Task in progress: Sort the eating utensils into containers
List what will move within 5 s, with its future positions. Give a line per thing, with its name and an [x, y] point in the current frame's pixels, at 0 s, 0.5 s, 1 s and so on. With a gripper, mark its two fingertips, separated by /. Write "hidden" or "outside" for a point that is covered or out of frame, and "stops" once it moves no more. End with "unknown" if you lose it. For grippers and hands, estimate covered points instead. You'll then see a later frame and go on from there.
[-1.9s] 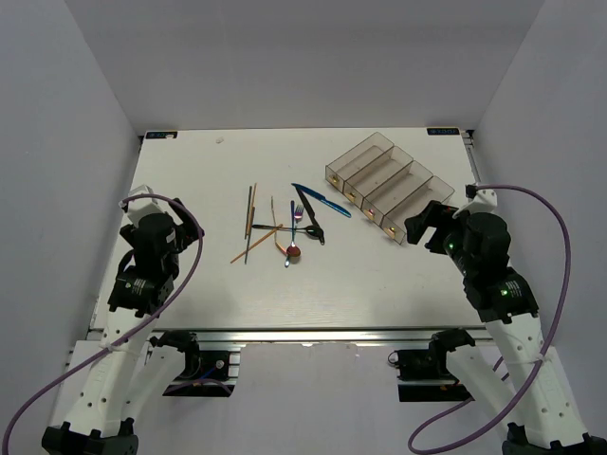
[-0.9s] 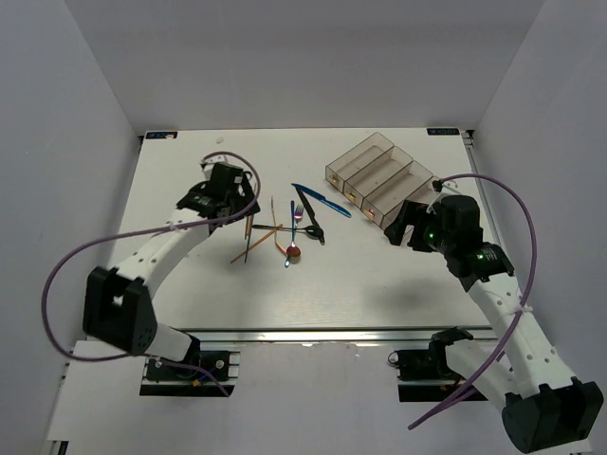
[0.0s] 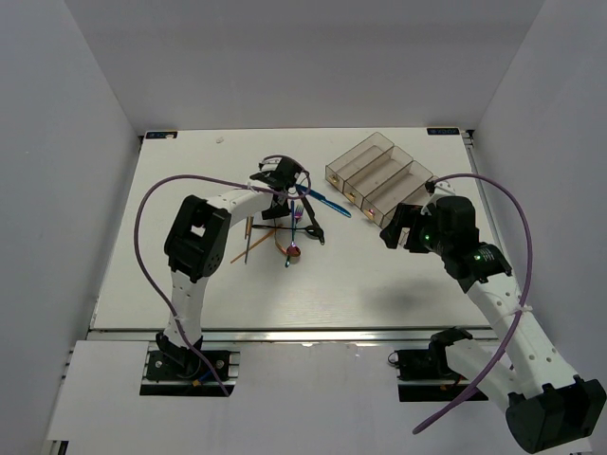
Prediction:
gold fork: [277, 230] [284, 226] [308, 212] [318, 212] [316, 214] [317, 213] [382, 205] [421, 203] [417, 208] stops
robot's left gripper: [268, 217]/[278, 215] [272, 213]/[272, 213] [309, 185]/[309, 185] [323, 195]/[323, 195] [320, 197]/[320, 197] [310, 195]/[321, 192] [225, 184]/[258, 171] [199, 239]/[234, 232] [203, 237]/[238, 232] [195, 238]/[230, 230] [183, 240]/[218, 229]
robot's right gripper: [381, 233]/[409, 235] [377, 233]/[405, 234] [341, 234]/[358, 230] [315, 230]/[332, 228] [307, 216]/[325, 215] [307, 209]/[307, 209] [393, 195]/[393, 195] [424, 201]/[424, 201] [420, 203]/[429, 210] [386, 169]/[413, 182] [307, 206]/[334, 201]

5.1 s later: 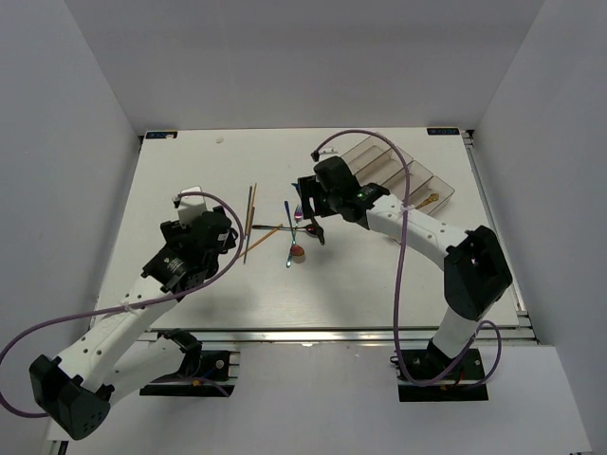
black spoon: [291, 229] [291, 229] [291, 229] [291, 229] [291, 229] [292, 230] [293, 233] [305, 218] [353, 174] [398, 179] [401, 190]
robot's right gripper: [304, 209]/[329, 203] [307, 224]/[324, 219] [299, 227]/[315, 221] [286, 225]/[299, 220] [281, 233]/[288, 224] [279, 233]/[283, 225] [282, 232]/[283, 232] [283, 225]/[283, 225] [365, 151]/[365, 151] [411, 166]/[411, 166] [411, 182]/[411, 182]

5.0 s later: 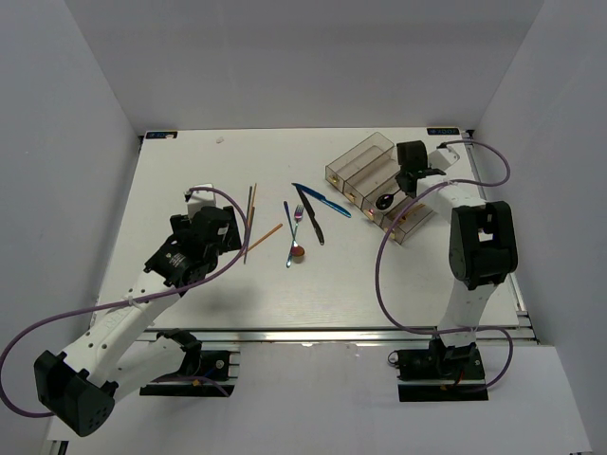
iridescent spoon: [294, 235] [294, 235] [294, 235] [294, 235] [294, 235] [294, 235] [295, 235] [295, 217] [370, 192] [397, 184] [395, 193]
robot's right gripper: [411, 182]/[411, 182] [401, 177]/[410, 187] [337, 145]/[364, 152] [285, 215]/[296, 211] [285, 223]/[292, 221] [288, 229]/[293, 226] [291, 228]/[291, 228] [292, 211]/[292, 211] [384, 178]/[384, 178] [410, 177]/[410, 177] [403, 179]/[406, 183]

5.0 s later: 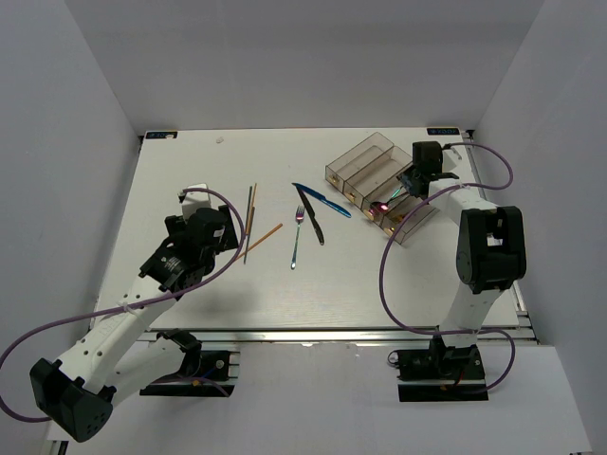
iridescent fork: [297, 234] [297, 234] [297, 234] [297, 234] [297, 234] [296, 235] [317, 225] [396, 194] [414, 195] [418, 202] [419, 212]
robot's right gripper: [402, 178]/[407, 183] [381, 162]/[402, 179] [299, 195]/[328, 192] [286, 221]/[313, 219] [287, 225]/[307, 224] [296, 226]/[297, 226] [303, 210]/[303, 210] [410, 181]/[410, 181] [429, 181]/[429, 181] [426, 184]/[431, 188] [417, 179]/[433, 191]

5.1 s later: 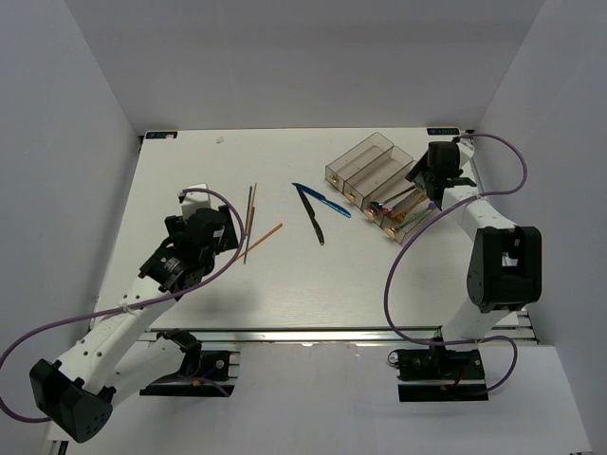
black knife: [311, 215] [311, 215] [311, 215] [311, 215] [310, 216] [309, 220] [310, 227] [313, 232] [313, 228] [326, 210] [368, 168]
robot's right gripper: [413, 176]/[429, 187] [359, 170]/[387, 175] [305, 210]/[320, 205] [310, 227]/[323, 222] [312, 228]/[318, 225] [314, 228]/[316, 228] [314, 237]/[317, 236] [317, 243]/[320, 241] [317, 240]/[319, 239] [323, 224]/[326, 223] [368, 172]/[371, 172]

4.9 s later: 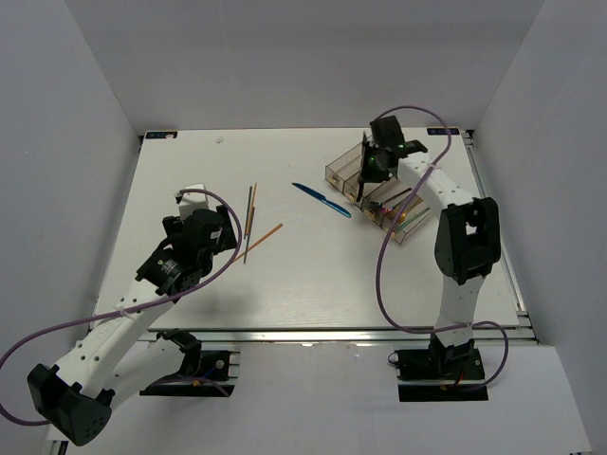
black knife: [362, 168] [387, 167] [386, 171] [377, 180] stops
robot's right gripper: [359, 180]/[362, 180] [379, 172]/[382, 174] [379, 173]/[381, 175] [370, 162]/[380, 172] [319, 140]/[345, 141] [312, 201]/[327, 187] [325, 210]/[338, 197] [327, 215]/[334, 208] [329, 226]/[335, 222] stops

